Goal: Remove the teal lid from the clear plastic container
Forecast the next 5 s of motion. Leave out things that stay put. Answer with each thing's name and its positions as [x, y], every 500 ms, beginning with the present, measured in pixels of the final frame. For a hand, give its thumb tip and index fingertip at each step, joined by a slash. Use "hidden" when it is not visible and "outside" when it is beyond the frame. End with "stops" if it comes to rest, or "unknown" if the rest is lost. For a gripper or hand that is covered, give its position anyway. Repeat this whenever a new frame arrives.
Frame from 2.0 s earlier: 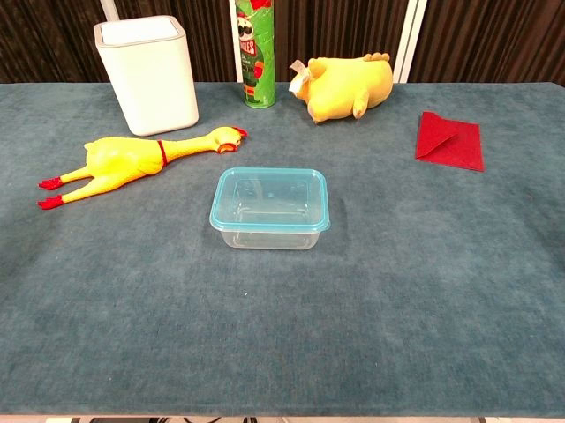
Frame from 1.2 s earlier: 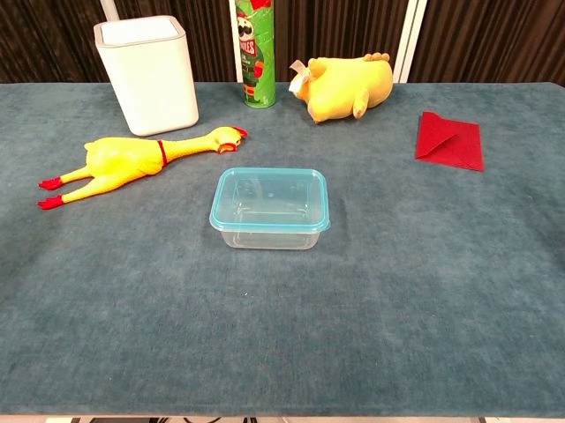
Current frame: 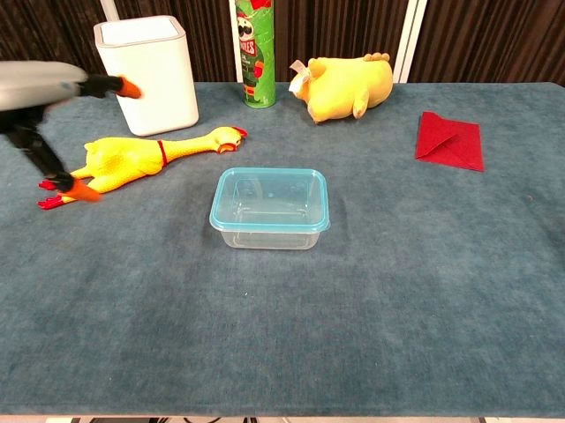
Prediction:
teal plastic lid: [270, 199] [270, 199] [270, 199] [272, 198] [288, 192] [279, 190] [280, 208] [277, 210] [281, 209] [284, 209] [293, 209]
clear plastic container: [270, 211] [270, 211] [270, 211] [272, 209] [287, 203] [278, 199] [279, 219] [276, 220] [280, 219] [283, 219] [292, 220]
left robot hand: [98, 197]/[139, 94] [202, 221]/[232, 130] [238, 235]/[259, 151] [253, 244]/[267, 163] [267, 235]/[296, 155] [246, 225]/[300, 150] [246, 249]/[303, 171] [237, 246]/[300, 172] [240, 246]/[303, 172] [247, 245]/[306, 175] [258, 246]/[314, 176]
right robot hand: outside outside outside outside outside outside outside outside outside [563, 269]/[546, 145] [541, 283]/[510, 160]

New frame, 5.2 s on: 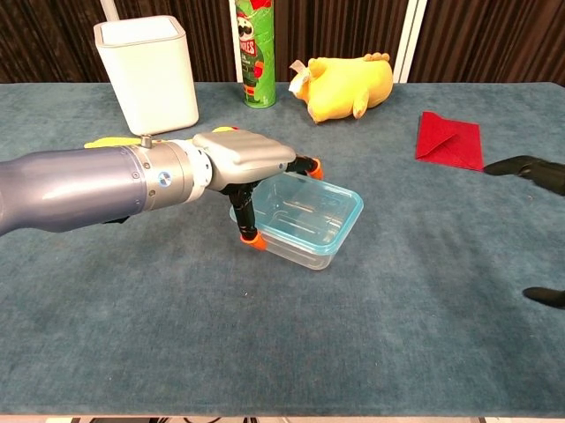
teal plastic lid: [298, 210] [306, 211] [312, 210] [319, 210] [327, 209] [331, 207] [332, 208] stops
clear plastic container: [297, 220] [305, 221] [311, 220] [318, 220] [326, 219] [330, 217] [332, 218] stops
left robot hand: [263, 247]/[318, 176] [272, 247]/[325, 177] [280, 247]/[331, 176] [289, 249]/[336, 176] [298, 248]/[342, 173] [303, 246]/[344, 171] [304, 247]/[346, 172] [305, 246]/[345, 171] [305, 247]/[345, 172] stops
right robot hand: [525, 293]/[486, 170] [453, 290]/[422, 175] [422, 258]/[402, 150] [407, 253]/[391, 148] [398, 251]/[384, 146] [394, 254]/[382, 151] [389, 257]/[378, 154] [383, 251]/[375, 147] [381, 254]/[375, 151] [378, 254]/[376, 153] [376, 254]/[377, 153]

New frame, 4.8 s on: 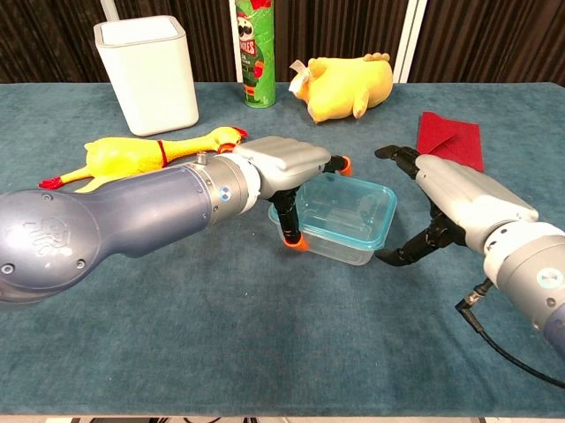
teal plastic lid: [334, 210] [335, 210] [335, 209] [336, 209] [337, 207] [337, 205] [340, 199] [346, 190] [349, 187] stops
clear plastic container: [333, 220] [334, 221] [334, 221] [335, 221] [336, 221] [337, 219] [344, 225] [354, 231] [349, 224] [339, 215] [338, 217]
left robot hand: [305, 249]/[347, 174] [306, 249]/[349, 174] [307, 250]/[349, 175] [308, 250]/[351, 175] [309, 250]/[351, 175] [309, 248]/[352, 174] [317, 254]/[359, 179] [326, 260]/[368, 184] [323, 253]/[364, 177] [313, 243]/[356, 166] [309, 241]/[354, 159]
right robot hand: [377, 254]/[377, 153] [374, 251]/[378, 151] [372, 247]/[381, 147] [370, 245]/[382, 147] [369, 244]/[382, 142] [367, 240]/[381, 134] [364, 226]/[383, 123] [362, 208]/[387, 112] [370, 208]/[387, 132] [378, 210]/[383, 169] [390, 201]/[386, 179]

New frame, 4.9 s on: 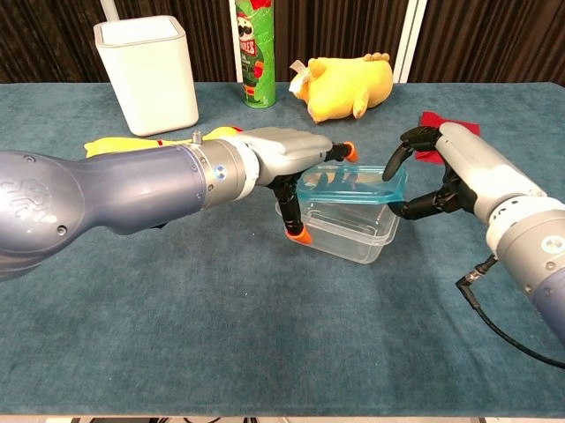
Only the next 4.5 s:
teal plastic lid: [350, 184] [350, 179] [352, 171] [351, 166] [368, 130] [463, 81] [536, 126] [539, 192] [537, 205] [537, 205]
left robot hand: [309, 241]/[354, 160] [309, 239]/[355, 156] [315, 216]/[362, 126] [310, 192]/[355, 98] [311, 171]/[357, 70] [281, 131]/[327, 19] [176, 97]/[202, 1] [95, 103]/[105, 0] outside outside
right robot hand: [389, 203]/[386, 178] [392, 194]/[389, 181] [394, 182]/[395, 164] [407, 155]/[398, 159] [424, 121]/[415, 123] [523, 69]/[512, 67] outside outside outside outside

